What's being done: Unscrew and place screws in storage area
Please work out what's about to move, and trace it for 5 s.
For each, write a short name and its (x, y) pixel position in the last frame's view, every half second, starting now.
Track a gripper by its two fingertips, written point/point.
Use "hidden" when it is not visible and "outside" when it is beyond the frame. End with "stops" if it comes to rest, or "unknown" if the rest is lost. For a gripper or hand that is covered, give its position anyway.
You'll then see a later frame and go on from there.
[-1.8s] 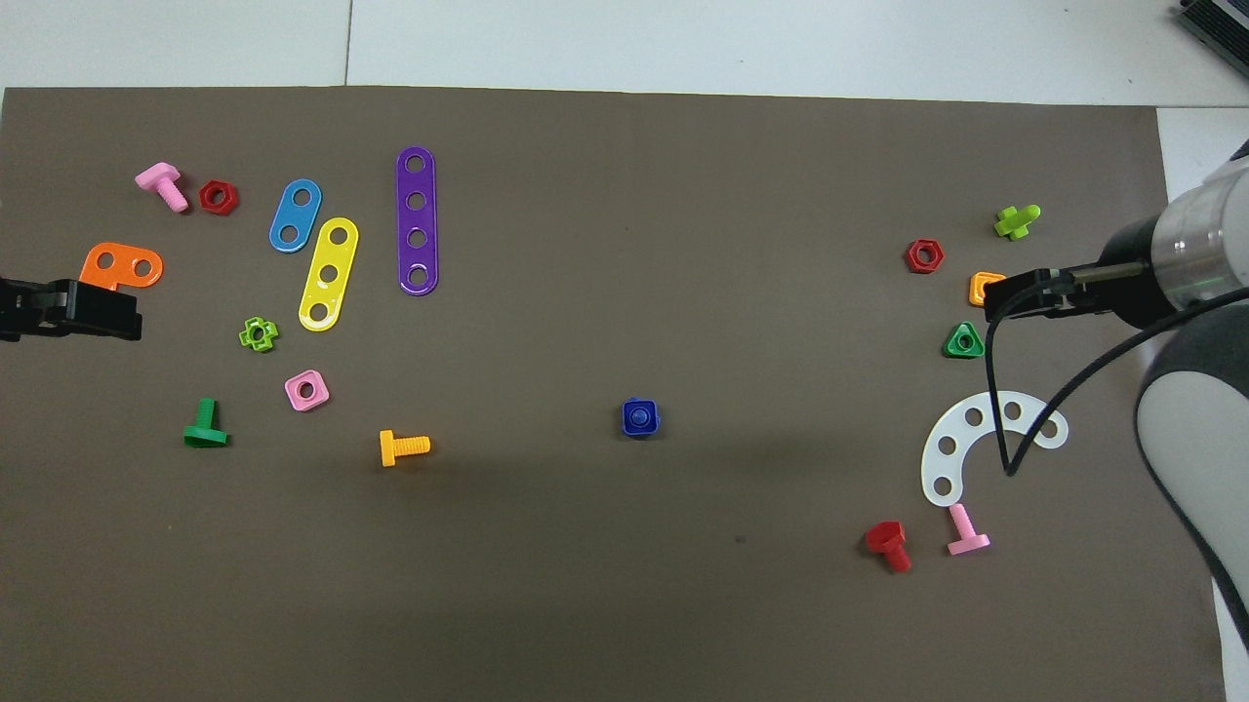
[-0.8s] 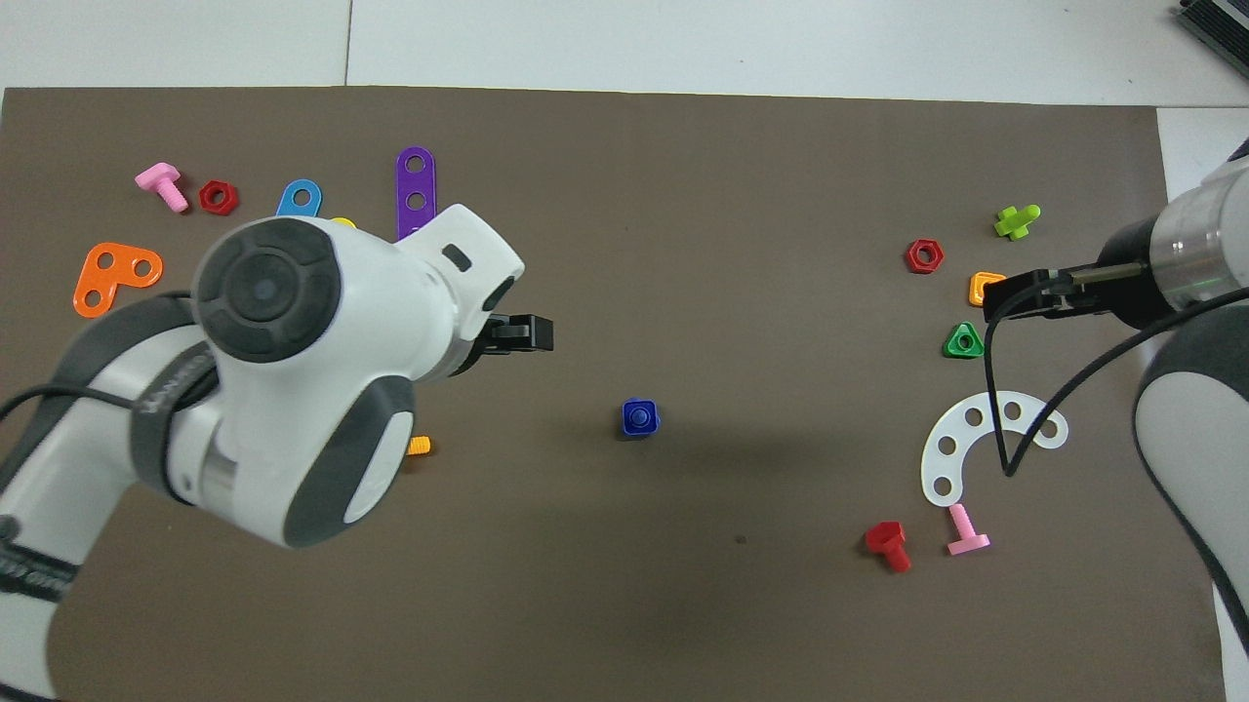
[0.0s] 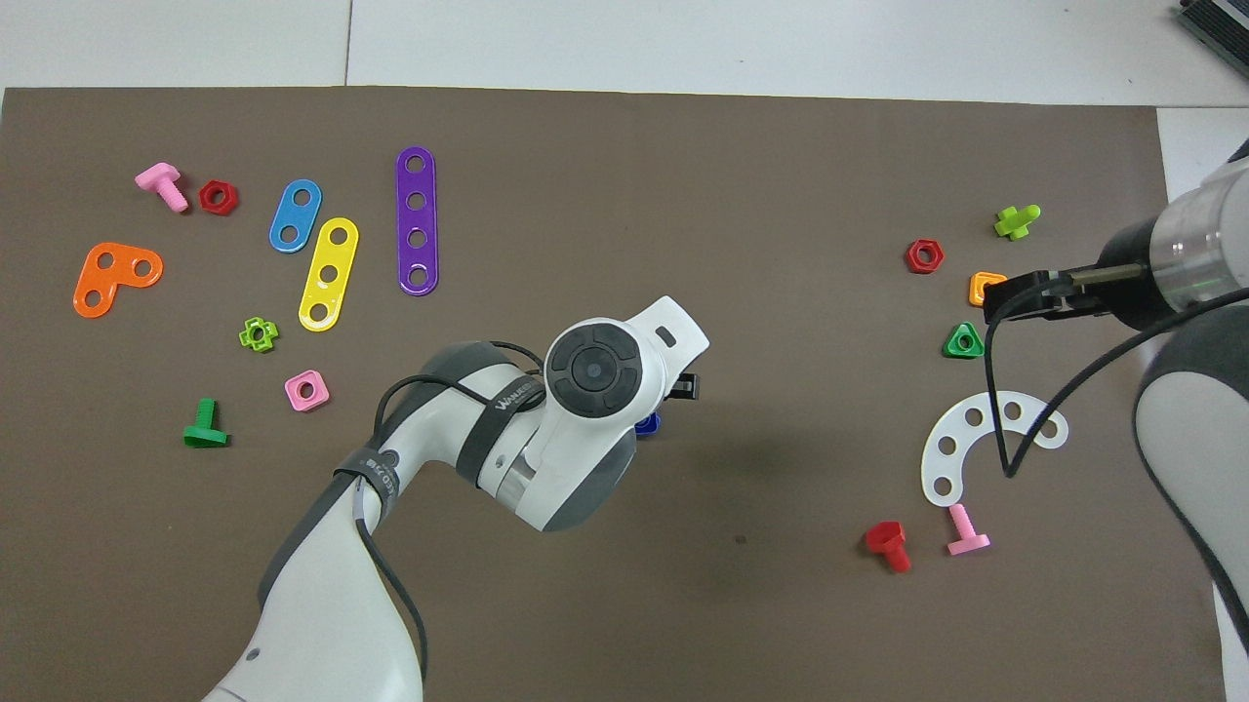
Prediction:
blue square nut: (638, 415) hidden (638, 415) hidden hidden (594, 361) (488, 323) (378, 317) (386, 347) stops
robot's left gripper: (668, 383)/(601, 378) (669, 400)/(611, 390) (658, 405)/(602, 391) (651, 408)/(614, 398) (646, 400)/(612, 392) (592, 331)/(554, 330) (407, 288)/(372, 290) (401, 329)/(368, 330) (360, 301)/(290, 304) (143, 328)/(64, 336) (62, 355)/outside
robot's right gripper: (1092, 304)/(992, 311) (1092, 302)/(992, 309) (1092, 302)/(992, 309) (1092, 302)/(992, 309) (1092, 300)/(992, 307) (1052, 299)/(954, 303) (908, 316)/(820, 321) (762, 343)/(684, 344) (685, 371)/(614, 372) (664, 397)/(602, 398) (656, 402)/(610, 402)

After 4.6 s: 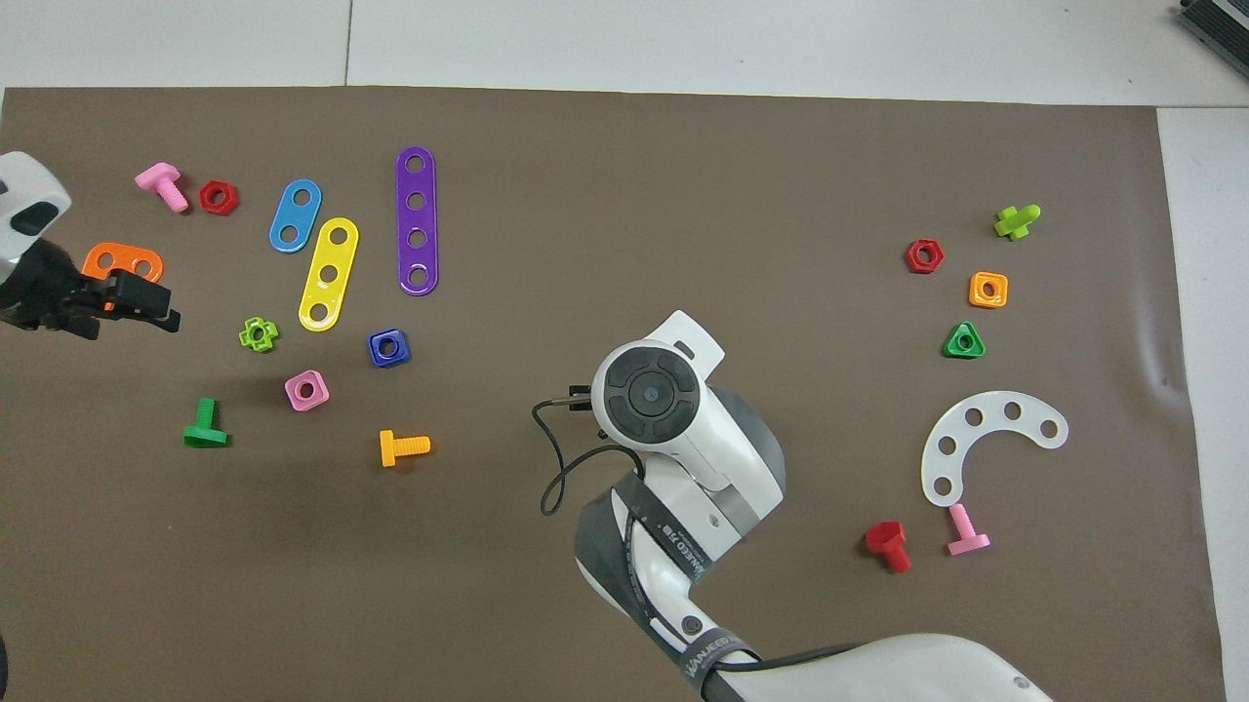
blue triangular-head screw: hidden hidden (710, 402) (798, 370) (887, 336) (876, 328) stops
robot's left gripper: (112, 347)/(27, 353) (64, 353)/outside (84, 302)/outside (97, 271)/outside (106, 267)/outside (108, 275)/outside (109, 281)/outside (105, 292)/outside (108, 312)/outside (114, 321)/outside (116, 324)/(2, 321)
robot's right gripper: (662, 400)/(602, 401) (648, 401)/(618, 402) (676, 391)/(661, 390) (818, 362)/(803, 360) (906, 329)/(892, 328) (900, 321)/(875, 318) (951, 301)/(877, 294) (1021, 265)/(932, 256) (1061, 274)/(962, 280) (1100, 285)/(995, 300) (1100, 295)/(995, 311)

